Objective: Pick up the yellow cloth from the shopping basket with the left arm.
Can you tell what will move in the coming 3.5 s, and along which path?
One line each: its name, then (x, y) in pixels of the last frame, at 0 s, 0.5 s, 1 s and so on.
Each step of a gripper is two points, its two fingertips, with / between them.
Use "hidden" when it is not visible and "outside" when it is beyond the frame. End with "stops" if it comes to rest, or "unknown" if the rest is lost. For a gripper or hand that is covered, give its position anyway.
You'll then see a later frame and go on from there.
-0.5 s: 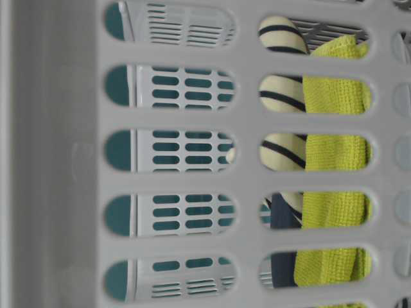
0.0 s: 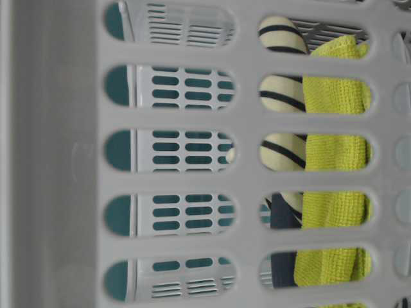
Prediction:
yellow cloth: (335, 175) (335, 175) (335, 175) (335, 175) (336, 176) (335, 176) (244, 183) hidden
black gripper: outside outside outside (239, 176)/(239, 186) (372, 172)/(373, 187) (369, 168)/(369, 184) (248, 173)/(248, 189) outside

